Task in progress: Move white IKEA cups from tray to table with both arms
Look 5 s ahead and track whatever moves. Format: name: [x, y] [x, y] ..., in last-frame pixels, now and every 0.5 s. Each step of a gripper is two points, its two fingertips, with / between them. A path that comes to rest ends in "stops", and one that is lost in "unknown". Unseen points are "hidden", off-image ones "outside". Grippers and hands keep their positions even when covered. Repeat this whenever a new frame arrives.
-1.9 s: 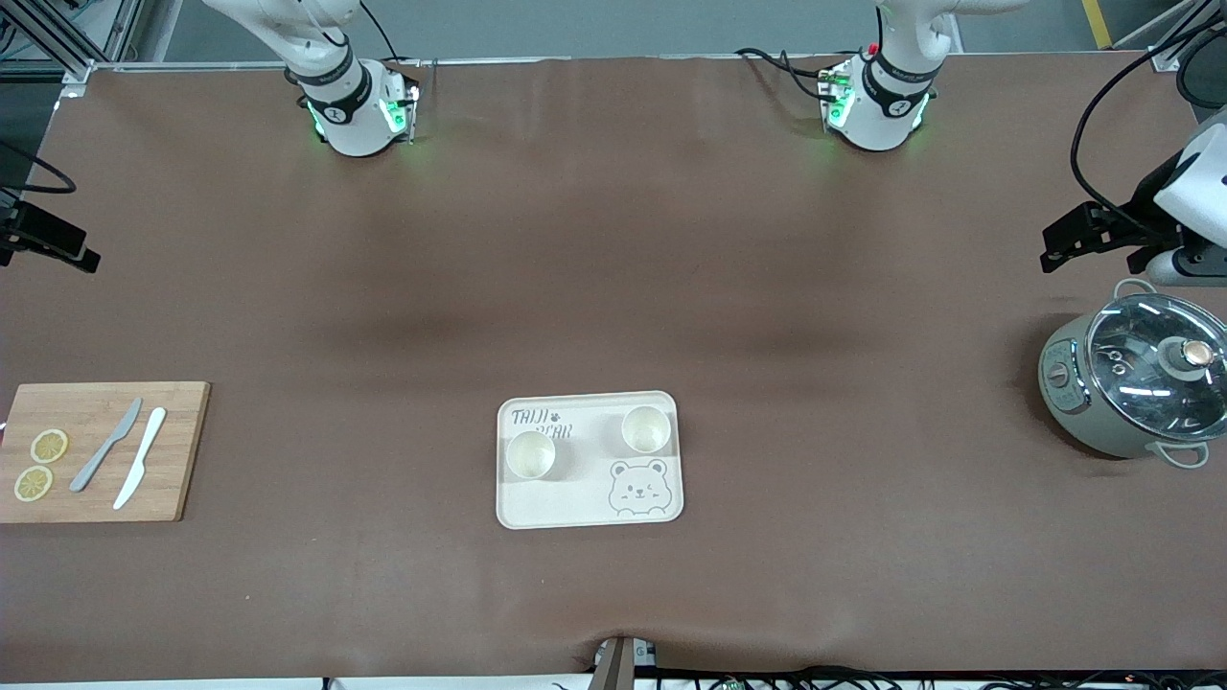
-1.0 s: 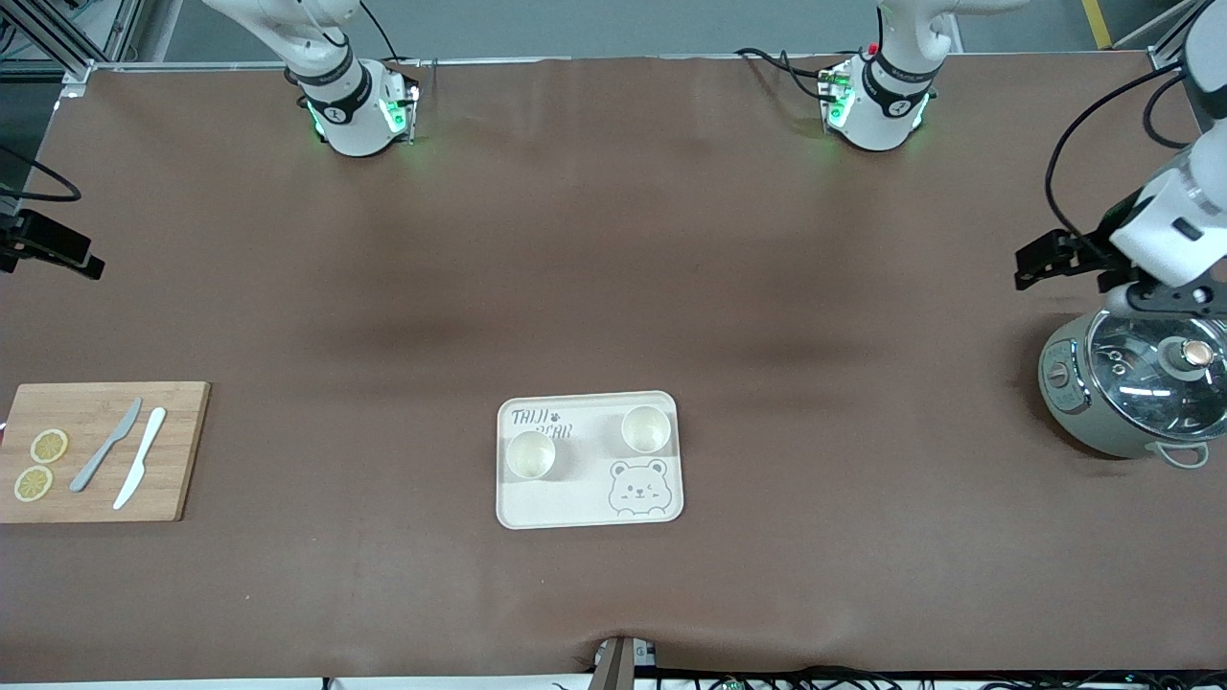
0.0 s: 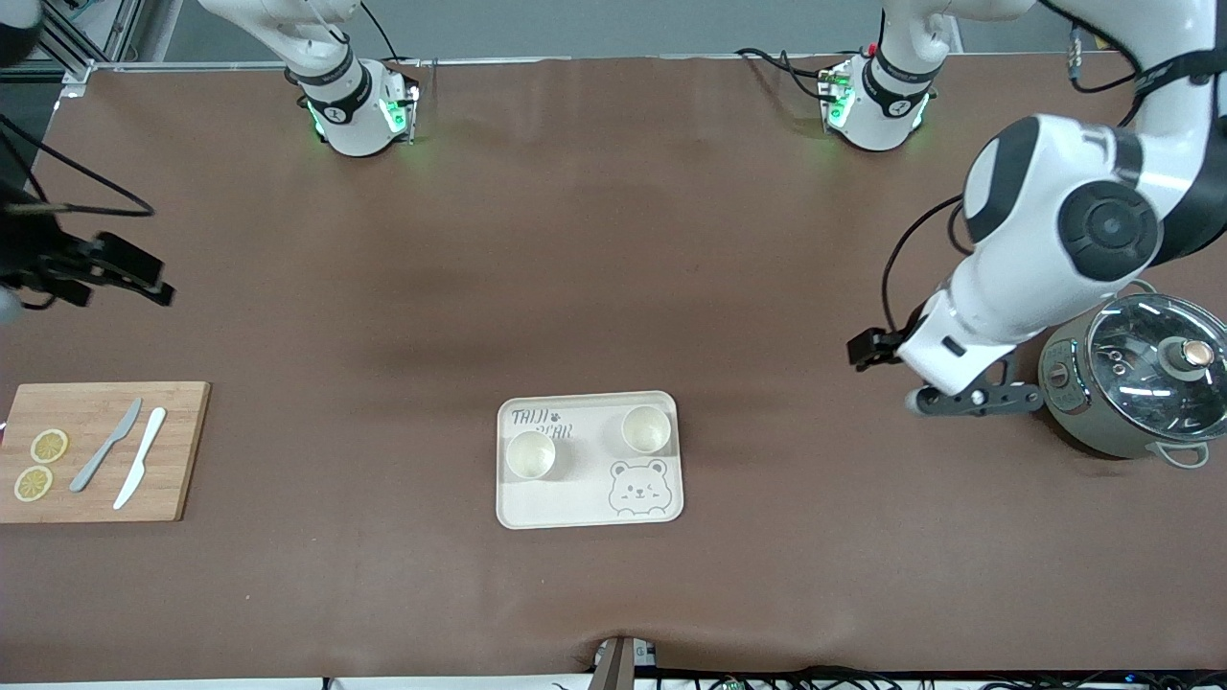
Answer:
white cup: [646, 429] [646, 429] [646, 429] [646, 429] [646, 429] [646, 429] [646, 429] [647, 430] [648, 431] [686, 436] [755, 445]
robot's left gripper: [861, 363]/[929, 362] [805, 410]/[870, 408] [749, 434]/[810, 428] [704, 442]/[761, 433] [666, 436]/[719, 429] [650, 429]/[702, 423] [652, 428]/[697, 424] [666, 428]/[672, 427] [661, 429]/[662, 428] [697, 435]/[699, 435] [774, 444]/[776, 444]
robot's right gripper: [90, 298]/[167, 298] [265, 362]/[331, 370] [364, 403]/[425, 412] [433, 421]/[490, 429] [468, 431]/[522, 438] [477, 437]/[529, 444] [485, 444]/[535, 451] [494, 445]/[543, 451] [505, 450]/[536, 454] [521, 452]/[522, 453] [515, 459]/[517, 460]

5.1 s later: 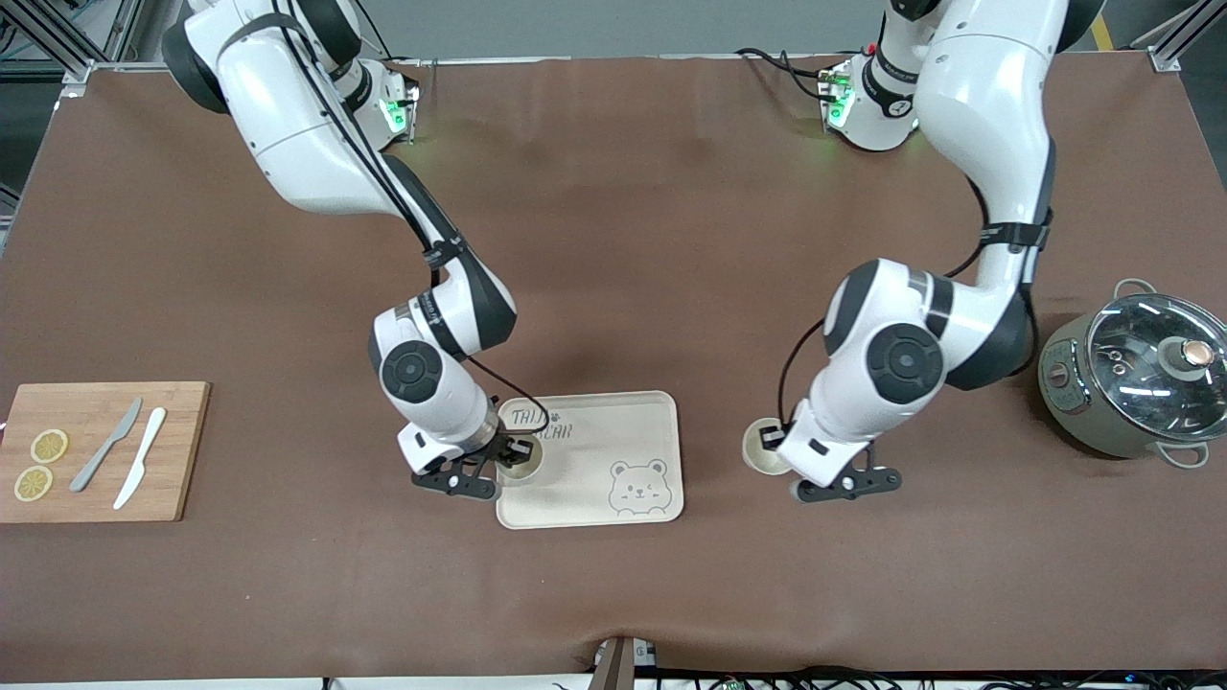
white cup: [518, 456] [443, 471] [335, 468] [244, 464] [267, 474] [284, 481] [294, 484] stops
white cup: [767, 447] [850, 464] [887, 467] [909, 466] stops
robot's left gripper: [784, 446]/[786, 446] [870, 466]/[872, 466] [927, 471]/[929, 471] [927, 466]/[929, 466] [926, 468]/[928, 468] [924, 472]/[925, 472] [914, 474]/[937, 472] [914, 481]/[965, 478] [940, 475]/[1000, 472] [981, 432]/[1048, 429] [1024, 367]/[1098, 363]
robot's right gripper: [508, 461]/[510, 461] [427, 475]/[429, 475] [310, 479]/[312, 479] [231, 479]/[233, 478] [255, 488]/[258, 487] [272, 493]/[274, 492] [287, 495]/[288, 495] [285, 497]/[293, 494] [259, 505]/[303, 488] [218, 481]/[271, 463] [99, 395]/[171, 377]

